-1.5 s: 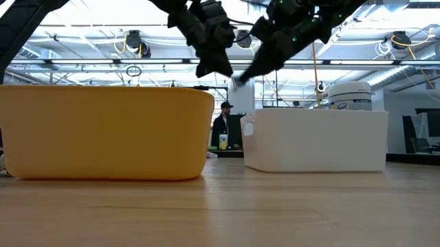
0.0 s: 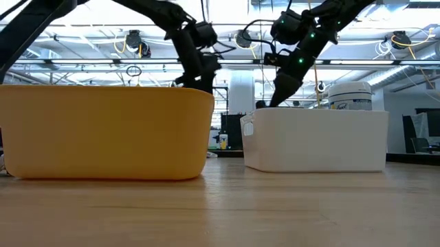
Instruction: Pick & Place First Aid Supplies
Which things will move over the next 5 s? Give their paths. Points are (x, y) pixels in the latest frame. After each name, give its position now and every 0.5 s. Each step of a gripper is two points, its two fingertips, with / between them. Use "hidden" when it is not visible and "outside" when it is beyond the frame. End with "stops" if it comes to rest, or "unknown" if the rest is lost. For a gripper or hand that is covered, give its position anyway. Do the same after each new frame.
small white packet: (210, 155) (210, 155) (210, 155) (210, 155) (212, 154) (217, 154) hidden (221, 87) (229, 79) (236, 86) hidden
robot's left gripper: (204, 104)/(213, 102) (199, 136)/(208, 137) (203, 151)/(212, 152) (203, 157)/(212, 156) (214, 155)/(215, 155) (211, 150)/(211, 150) (202, 114)/(202, 114) (216, 85)/(216, 85) (227, 79)/(227, 79) (229, 79)/(229, 79) (222, 84)/(223, 82)
robot's right gripper: (270, 102)/(272, 98) (264, 98)/(267, 95) (259, 96)/(263, 94) (250, 87)/(254, 86) (242, 80)/(245, 77) (241, 79)/(244, 77) (239, 77)/(243, 78) (234, 70)/(238, 71) (233, 68)/(234, 70) (235, 72)/(235, 72) (263, 95)/(263, 95)

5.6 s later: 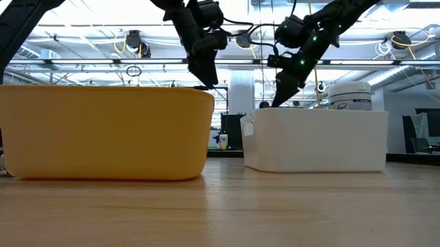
robot's left gripper: (214, 89)/(218, 84) (217, 87)/(221, 81) (222, 84)/(223, 75) (225, 82)/(226, 72) (236, 75)/(238, 64) (240, 72)/(243, 60) (236, 74)/(243, 61) (190, 79)/(199, 73) (149, 78)/(162, 78) (112, 106)/(131, 113) (109, 143)/(136, 147)
robot's right gripper: (272, 102)/(274, 99) (265, 73)/(272, 76) (309, 84)/(313, 89) (330, 88)/(332, 91) (336, 83)/(341, 86) (331, 73)/(336, 76) (330, 87)/(335, 90) stops

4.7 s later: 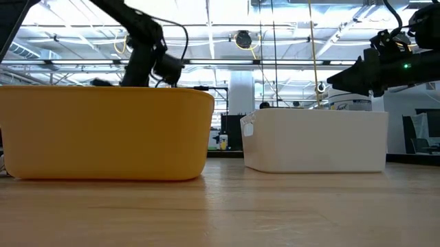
robot's left gripper: (105, 122)/(129, 129) (114, 151)/(142, 154) (112, 162)/(140, 163) (121, 163)/(130, 163) (120, 162)/(128, 163) (121, 163)/(126, 163) (121, 159)/(122, 159) (119, 129)/(120, 129) (144, 100)/(144, 100) (164, 96)/(164, 96) (161, 131)/(161, 131)

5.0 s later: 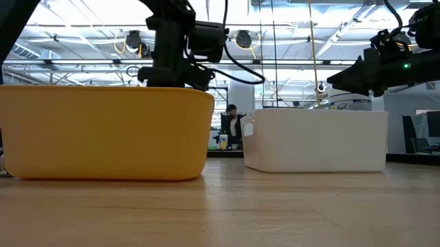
robot's left gripper: (161, 131)/(161, 131) (153, 122)/(148, 120) (135, 115)/(131, 114) (106, 126)/(108, 126) (108, 150)/(111, 152) (109, 160)/(113, 162) (110, 161)/(111, 161) (98, 127)/(98, 127) (124, 111)/(124, 111) (158, 113)/(158, 113) (169, 132)/(169, 132)

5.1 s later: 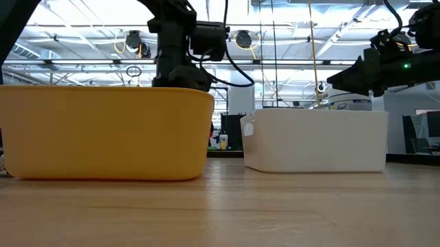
robot's left gripper: (168, 131)/(170, 131) (164, 126)/(169, 123) (152, 121)/(150, 117) (129, 127)/(129, 124) (120, 144)/(123, 142) (121, 158)/(119, 160) (110, 168)/(108, 169) (110, 161)/(110, 161) (100, 130)/(100, 130) (144, 111)/(144, 111) (173, 114)/(174, 114)

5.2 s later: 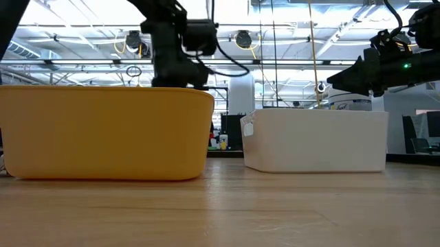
robot's left gripper: (174, 127)/(174, 127) (176, 137)/(179, 137) (169, 130)/(185, 126) (139, 124)/(158, 121) (92, 136)/(110, 136) (93, 152)/(108, 155) (96, 158)/(103, 159) (98, 158)/(98, 158) (94, 135)/(94, 135) (114, 118)/(114, 118) (158, 111)/(158, 111)

